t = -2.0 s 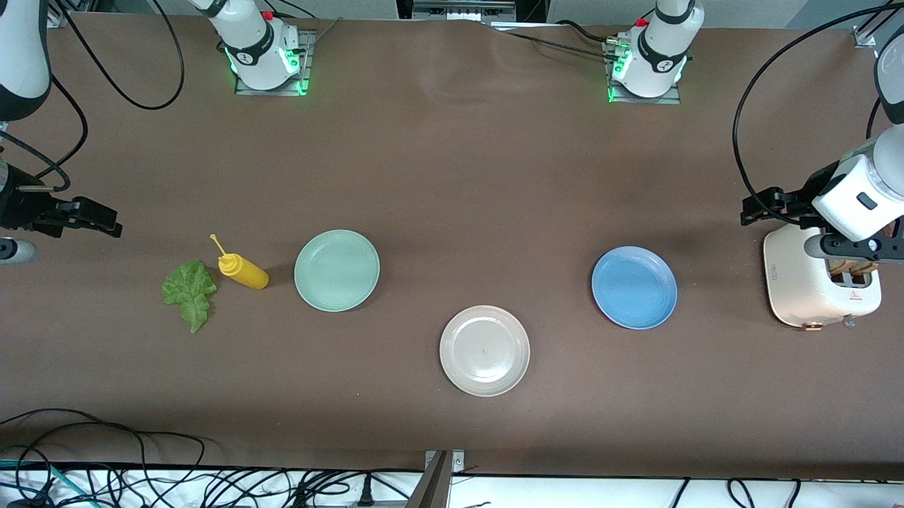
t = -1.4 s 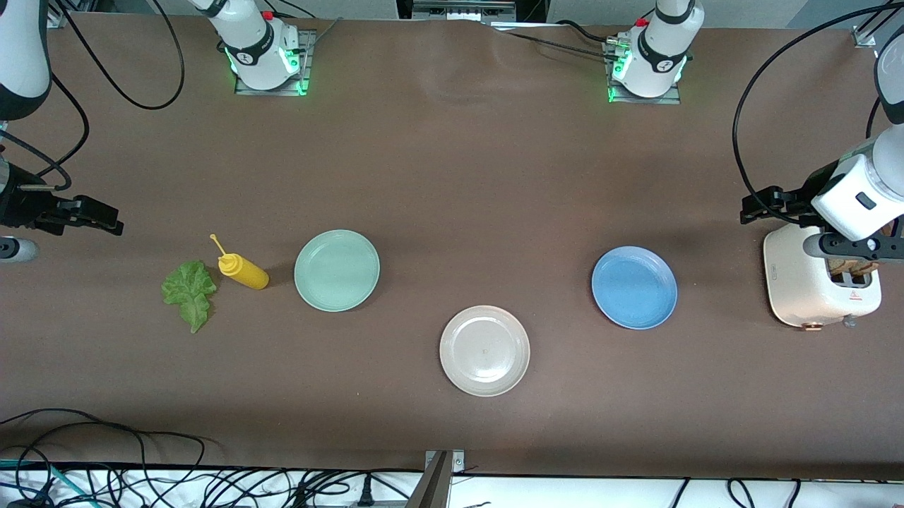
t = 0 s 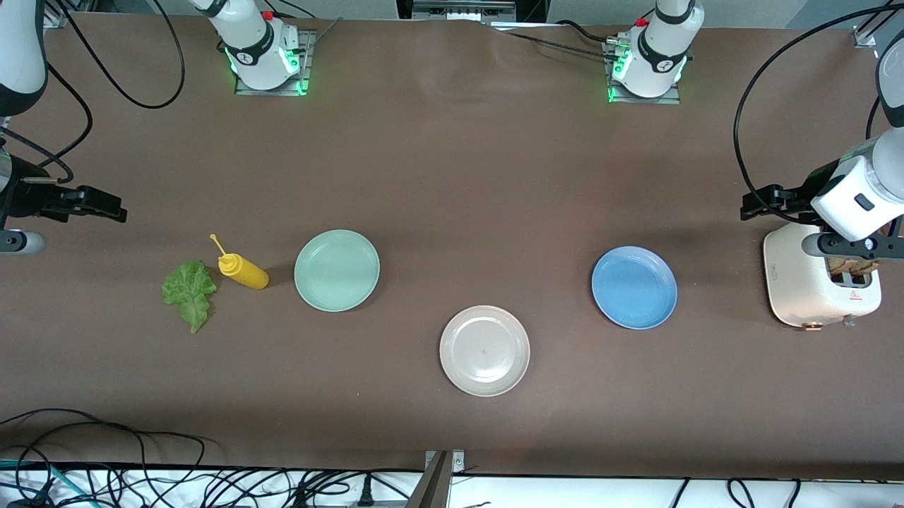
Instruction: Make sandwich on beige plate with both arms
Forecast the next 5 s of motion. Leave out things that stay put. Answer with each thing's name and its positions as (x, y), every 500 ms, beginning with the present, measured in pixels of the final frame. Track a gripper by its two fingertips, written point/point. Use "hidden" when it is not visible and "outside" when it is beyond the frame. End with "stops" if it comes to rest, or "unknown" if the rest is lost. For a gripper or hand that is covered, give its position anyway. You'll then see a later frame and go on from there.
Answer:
robot's left gripper: (744, 214)/(797, 218) (742, 215)/(796, 218) (742, 215)/(796, 219) (742, 215)/(796, 219) (743, 215)/(797, 218) (748, 213)/(802, 217) (745, 212)/(798, 216) (742, 212)/(795, 216) (742, 211)/(795, 215) (746, 212)/(799, 215) (800, 221)/(855, 223)

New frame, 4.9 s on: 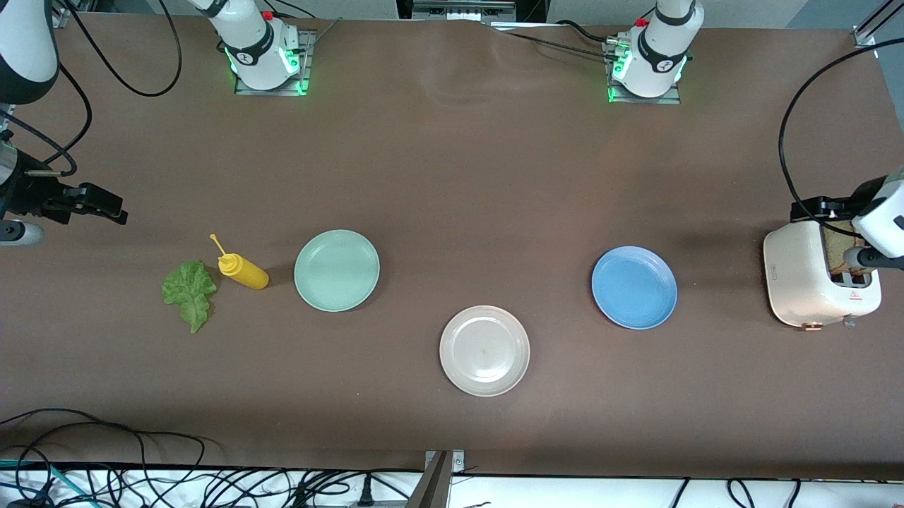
slice of bread: (843, 248) (843, 248) (843, 247) (842, 246) (842, 246) (755, 258) (664, 270) (574, 284) (509, 320) (476, 342) (471, 346)
robot's left gripper: (794, 218)/(850, 220) (835, 232)/(887, 235) (835, 245)/(883, 251) (826, 247)/(870, 253) (837, 245)/(847, 246) (867, 239)/(876, 240) (759, 245)/(764, 246) (583, 281)/(586, 280) (488, 322)/(492, 320) (482, 336)/(485, 334) (479, 340)/(482, 338)
robot's right gripper: (69, 219)/(122, 220) (69, 219)/(122, 220) (69, 219)/(122, 220) (69, 219)/(122, 220) (69, 219)/(122, 220) (69, 219)/(122, 220) (69, 219)/(122, 220) (70, 219)/(122, 220) (67, 223)/(120, 223) (64, 225)/(117, 226) (87, 235)/(137, 235)

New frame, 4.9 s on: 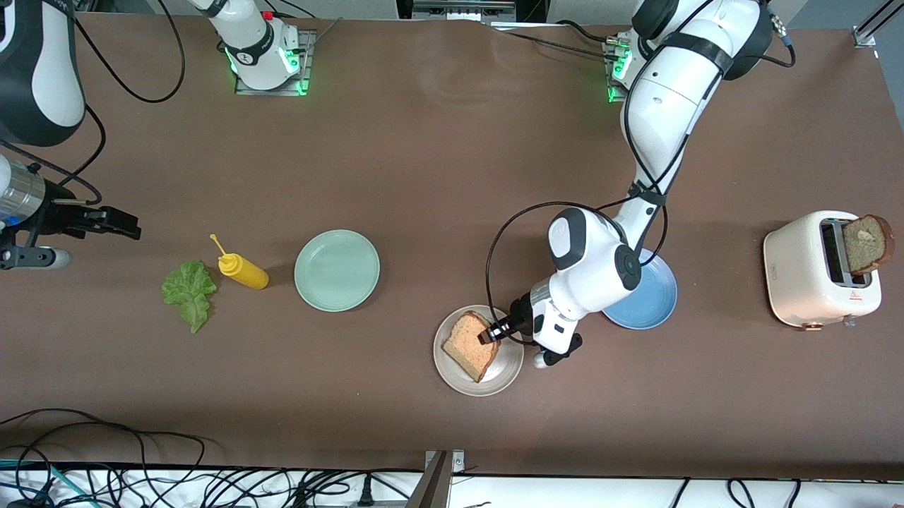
green lettuce leaf: (189, 294) (189, 294) (189, 294) (189, 294) (189, 294) (189, 293) (189, 293) (185, 290) (171, 277) (182, 265) (252, 272)
robot's left gripper: (478, 339)/(481, 338) (483, 351)/(501, 342) (483, 333)/(516, 325) (519, 325)/(556, 319) (599, 295)/(644, 293) (698, 279)/(748, 279) (724, 280)/(776, 279) (736, 278)/(790, 279) (737, 278)/(791, 279) stops
robot's right gripper: (84, 234)/(135, 235) (89, 237)/(139, 238) (104, 261)/(151, 262) (118, 277)/(162, 277) (138, 278)/(178, 276) (153, 279)/(191, 277) (164, 284)/(190, 280) (167, 276)/(168, 276) (150, 259)/(152, 259) (148, 235)/(149, 234) (236, 250)/(238, 250)

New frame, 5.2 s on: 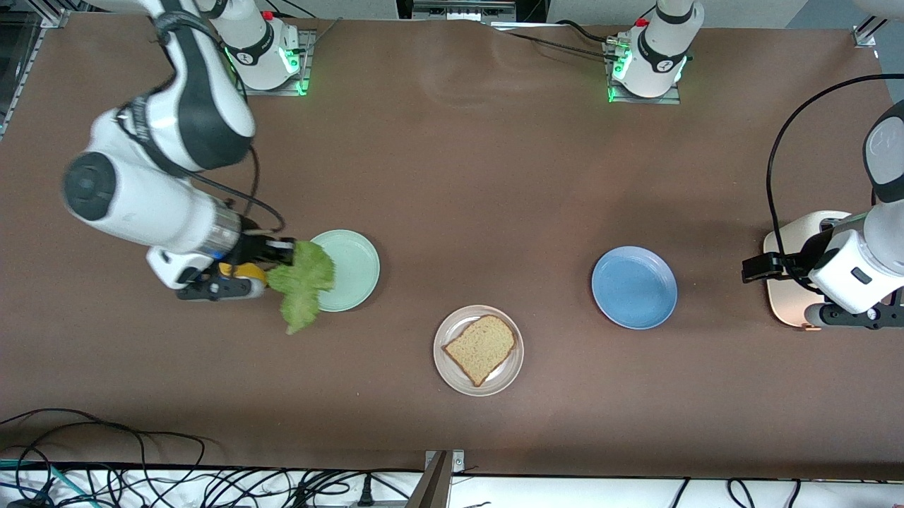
green lettuce leaf: (301, 282) (393, 318) (442, 341) (469, 345) (481, 342) stops
slice of bread: hidden hidden (867, 244) (867, 244) (867, 244) (868, 245) (869, 245) (874, 247) (896, 218) (874, 186) (820, 166)
robot's left gripper: (745, 276)/(799, 278) (758, 276)/(812, 278) (820, 268)/(876, 271) (886, 244)/outside (872, 245)/outside (867, 244)/(903, 248) (875, 246)/(882, 247) (888, 247)/(894, 248) outside outside (864, 133)/(870, 134)
robot's right gripper: (286, 261)/(288, 261) (386, 298)/(388, 298) (444, 323)/(445, 323) (472, 325)/(473, 325) (486, 321)/(487, 321) (485, 323)/(486, 324) (476, 318)/(494, 331) (428, 315)/(457, 337) (338, 286)/(378, 297) (241, 265)/(282, 250) (193, 263)/(219, 228)

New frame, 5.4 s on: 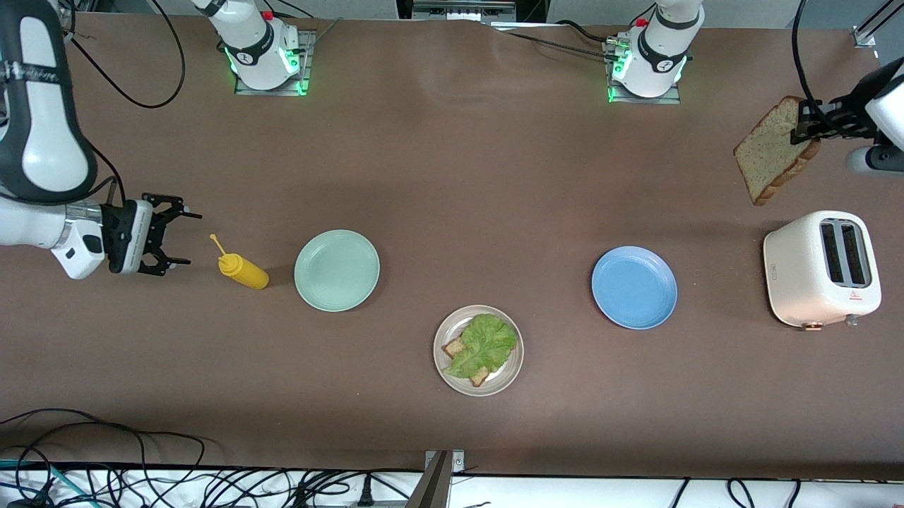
yellow mustard bottle: (243, 270) (243, 270) (243, 270) (243, 270) (262, 272) (283, 276) (304, 279) (369, 277) (403, 270) (400, 268) (403, 284)
slice of bread: (775, 150) (769, 184) (767, 192) (763, 196) (763, 197) (763, 199) (763, 200) (764, 202) (764, 203) stops
robot's left gripper: (793, 138)/(799, 139) (785, 177)/(790, 178) (784, 182)/(789, 182) (779, 188)/(784, 188) (778, 192)/(784, 193) (778, 192)/(783, 193) (778, 193)/(783, 193) (780, 194)/(785, 194) (780, 195)/(785, 195) (778, 196)/(783, 197) (775, 200)/(780, 201)
robot's right gripper: (188, 260)/(198, 219) (197, 266)/(197, 226) (226, 281)/(225, 244) (249, 289)/(249, 252) (267, 288)/(267, 266) (268, 288)/(268, 274) (301, 276)/(305, 264) (351, 266)/(358, 254) (372, 267)/(380, 256) (378, 275)/(382, 264) (384, 296)/(387, 285)

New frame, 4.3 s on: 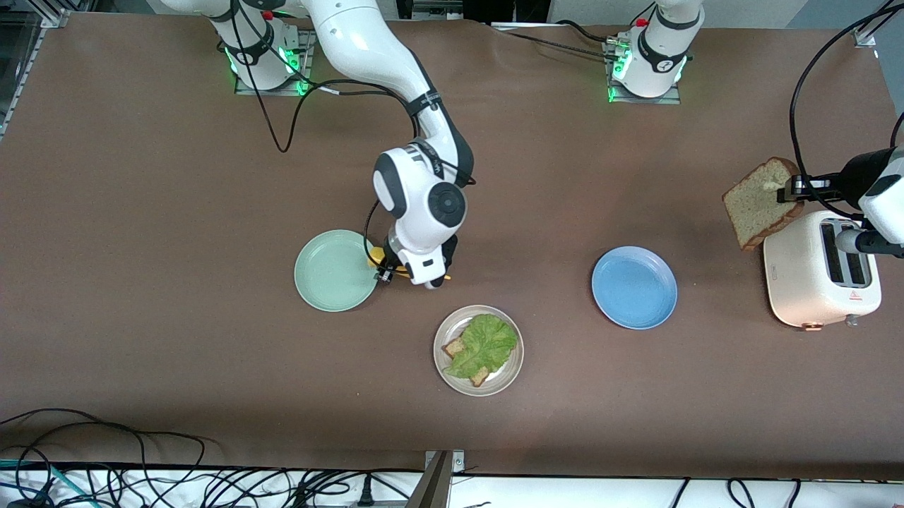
yellow mustard bottle: (397, 264) (406, 277) (396, 298) (387, 319) (376, 322) (351, 315) (300, 299) (254, 292) (251, 287) stops
slice of bread: (763, 203) (759, 206) (758, 207) (757, 209) (755, 209) (726, 212) (632, 235) (518, 285) (482, 317) (469, 333) (469, 337)
robot's left gripper: (779, 195)/(784, 196) (775, 199)/(780, 199) (774, 201)/(779, 201) (773, 201)/(778, 202) (772, 202)/(777, 202) (752, 200)/(756, 200) (647, 222)/(651, 221) (528, 275)/(531, 273) (490, 316)/(492, 315) (475, 323)/(478, 321) (475, 329)/(478, 327)
robot's right gripper: (379, 271)/(384, 260) (385, 285)/(389, 274) (362, 319)/(367, 308) (361, 332)/(364, 321) (359, 335)/(362, 324) (323, 319)/(331, 307) (287, 298)/(293, 285) (263, 299)/(265, 285) (262, 294)/(262, 281) (278, 288)/(276, 276) (275, 291)/(274, 276)

